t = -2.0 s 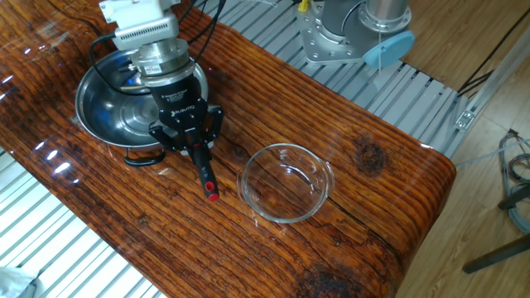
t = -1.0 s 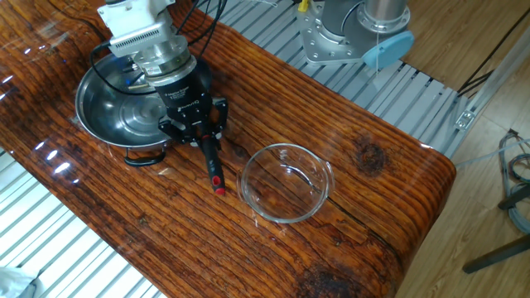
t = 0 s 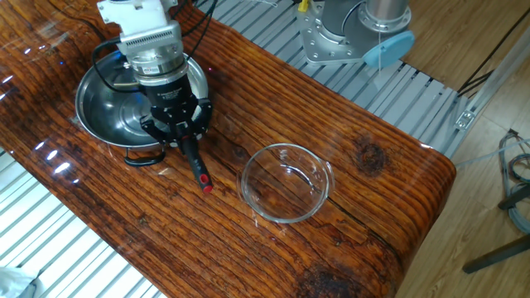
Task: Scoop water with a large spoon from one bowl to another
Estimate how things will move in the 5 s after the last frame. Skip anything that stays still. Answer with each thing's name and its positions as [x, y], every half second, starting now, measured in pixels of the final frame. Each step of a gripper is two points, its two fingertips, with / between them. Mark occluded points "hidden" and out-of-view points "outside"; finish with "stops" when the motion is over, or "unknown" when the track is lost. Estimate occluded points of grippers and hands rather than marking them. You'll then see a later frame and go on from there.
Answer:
black ladle with red tip: [173, 123] [169, 121] [167, 120] [165, 119] [164, 119] [162, 119] [163, 119] [163, 119] [164, 119] [165, 119] [169, 119]
gripper: [192, 150]/[192, 150] [184, 149]/[184, 149] [183, 147]/[182, 147] [187, 144]/[177, 147] [189, 143]/[174, 148] [192, 141]/[173, 148] [193, 138]/[172, 146] [198, 138]/[177, 146] [203, 143]/[181, 151] [205, 150]/[185, 158] [195, 157]/[194, 157]

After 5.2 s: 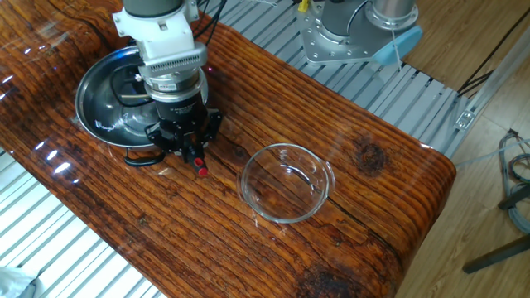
black ladle with red tip: [171, 119] [176, 115] [181, 111] [182, 109] [180, 112] [178, 115] [173, 118] [171, 117] stops
gripper: [195, 157]/[194, 157] [201, 155]/[200, 155] [208, 143]/[208, 143] [221, 139]/[220, 139] [218, 141]/[218, 141] [217, 145]/[216, 146] [210, 152]/[210, 152] [200, 147]/[200, 148] [186, 145]/[185, 145] [182, 147]/[181, 147] [181, 151]/[180, 151]

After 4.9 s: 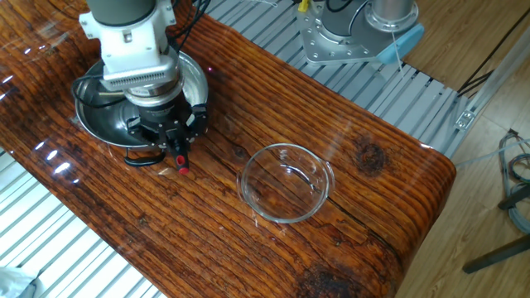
black ladle with red tip: [171, 111] [173, 118] [176, 123] [176, 118] [177, 115] [178, 119] [178, 122] [176, 124] [172, 126] [166, 130] [163, 134]
gripper: [181, 149]/[181, 149] [178, 162]/[178, 162] [185, 168]/[184, 168] [185, 165]/[185, 165] [190, 158]/[189, 158] [192, 159]/[191, 159] [192, 162]/[191, 162] [192, 164]/[192, 164] [189, 165]/[189, 165] [183, 169]/[182, 169] [181, 172]/[181, 172]

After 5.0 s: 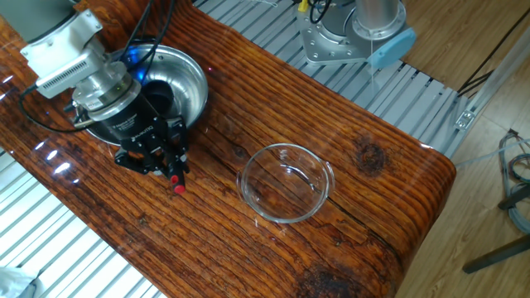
black ladle with red tip: [163, 134] [155, 138] [142, 143] [132, 148] [127, 153] [126, 155] [125, 154] [128, 150] [132, 145] [136, 140] [139, 139]
gripper: [181, 173]/[180, 173] [172, 177]/[172, 177] [155, 183]/[154, 184] [136, 191]/[135, 191] [122, 193]/[122, 193] [113, 193]/[112, 193] [109, 188]/[108, 188] [110, 182]/[109, 182] [113, 176]/[113, 176] [115, 172]/[114, 172] [118, 170]/[118, 170]

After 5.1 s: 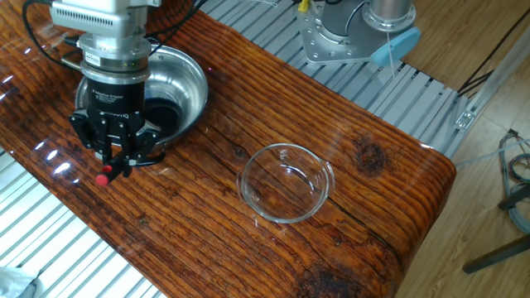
black ladle with red tip: [140, 138] [142, 135] [143, 136] [143, 136] [144, 131] [145, 125] [147, 115] [151, 105] [155, 97] [163, 96] [171, 98]
gripper: [119, 170]/[118, 170] [122, 169]/[122, 169] [125, 170]/[124, 169] [124, 169]/[123, 169] [123, 168]/[122, 167] [124, 151]/[124, 151] [126, 127]/[125, 127] [129, 113]/[128, 112] [132, 104]/[131, 104] [140, 102]/[139, 102] [150, 104]/[149, 104]

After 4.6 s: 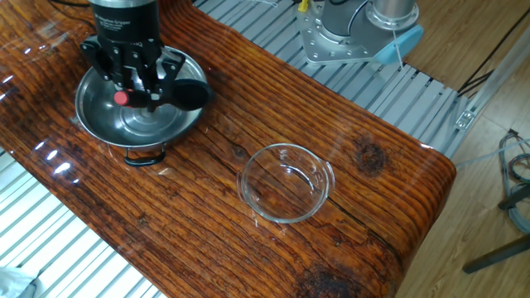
black ladle with red tip: [164, 96] [174, 99] [183, 104] [189, 107] [191, 108] [190, 108] [192, 109] [194, 112] [197, 114] [201, 115] [198, 107]
gripper: [142, 103]/[141, 103] [152, 105]/[151, 105] [162, 112]/[161, 112] [167, 115]/[167, 115] [168, 115]/[167, 115] [167, 114]/[166, 114] [159, 109]/[158, 109] [157, 108]/[157, 108] [170, 119]/[170, 118] [175, 120]/[174, 119] [174, 114]/[173, 114]

